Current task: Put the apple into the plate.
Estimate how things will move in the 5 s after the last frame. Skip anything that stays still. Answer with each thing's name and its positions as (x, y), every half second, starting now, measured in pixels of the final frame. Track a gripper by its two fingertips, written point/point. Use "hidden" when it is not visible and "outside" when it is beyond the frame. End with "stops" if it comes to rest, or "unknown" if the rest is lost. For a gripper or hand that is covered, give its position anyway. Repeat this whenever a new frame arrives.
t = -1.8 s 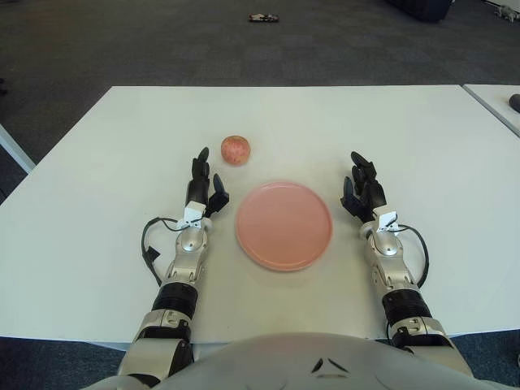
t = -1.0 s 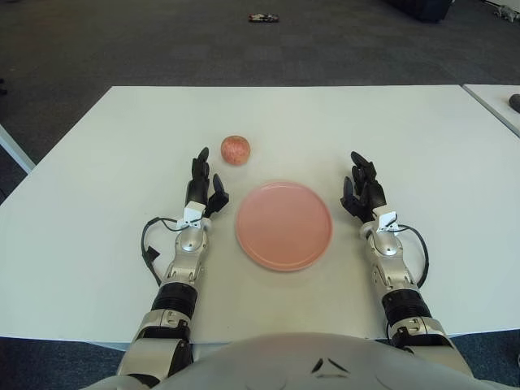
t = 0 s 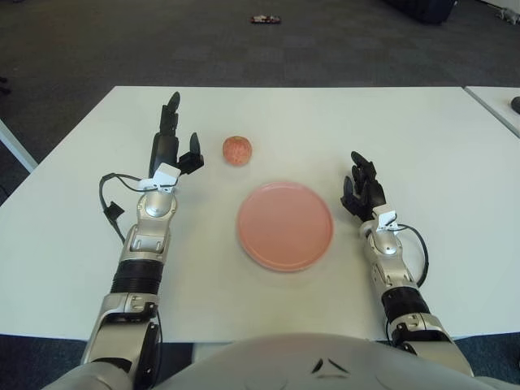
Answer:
left gripper: (194, 133)/(177, 93) (214, 122)/(182, 64) (226, 120)/(203, 53) (242, 127)/(237, 63) (239, 143)/(242, 87) (237, 154)/(244, 102) (237, 164)/(246, 114) (238, 168)/(248, 120) (239, 170)/(248, 123) (239, 174)/(246, 127) (240, 175)/(246, 128)

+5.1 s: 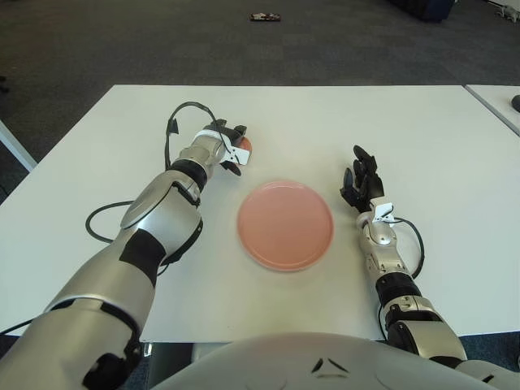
red apple: (236, 150) (236, 150) (236, 150) (236, 150) (238, 154) (238, 158) (238, 158) (238, 158) (238, 153) (240, 137) (242, 122)
left gripper: (240, 175)/(245, 128) (241, 175)/(245, 128) (243, 174)/(245, 127) (243, 175)/(245, 128) (241, 175)/(246, 134) (240, 175)/(248, 138) (240, 175)/(248, 139) (240, 175)/(248, 139) (242, 170)/(246, 134) (249, 156)/(247, 118) (254, 142)/(248, 101)

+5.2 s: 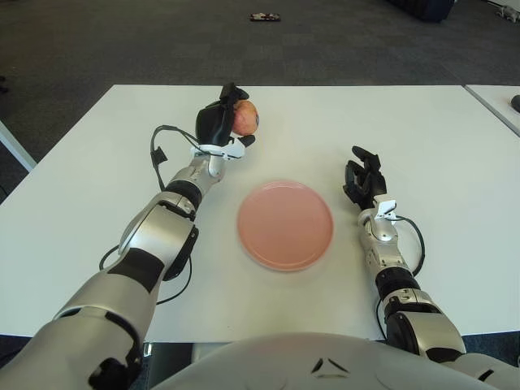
red apple: (241, 118) (249, 97) (280, 128) (300, 172) (292, 206) (288, 215) (279, 209) (277, 203) (276, 199) (277, 200) (280, 200)
left gripper: (254, 137)/(248, 96) (262, 121)/(257, 71) (284, 155)/(297, 103) (293, 202)/(326, 154) (275, 232)/(321, 198) (269, 238)/(317, 210) (262, 230)/(306, 204) (261, 222)/(304, 198) (260, 216)/(302, 193) (262, 218)/(302, 193) (265, 220)/(305, 191)

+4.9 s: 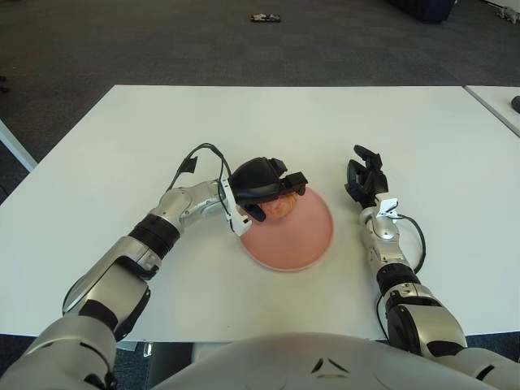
red apple: (278, 201) (289, 199) (299, 197) (300, 197) (288, 206) (278, 226) (277, 225) (278, 219) (279, 213) (288, 205) (299, 205)
left gripper: (263, 219)/(303, 193) (270, 220)/(311, 184) (277, 221)/(320, 174) (281, 222)/(325, 168) (279, 205)/(314, 147) (275, 159)/(288, 99) (259, 149)/(262, 95) (241, 146)/(236, 102) (222, 144)/(210, 109) (217, 150)/(206, 118) (217, 160)/(208, 133)

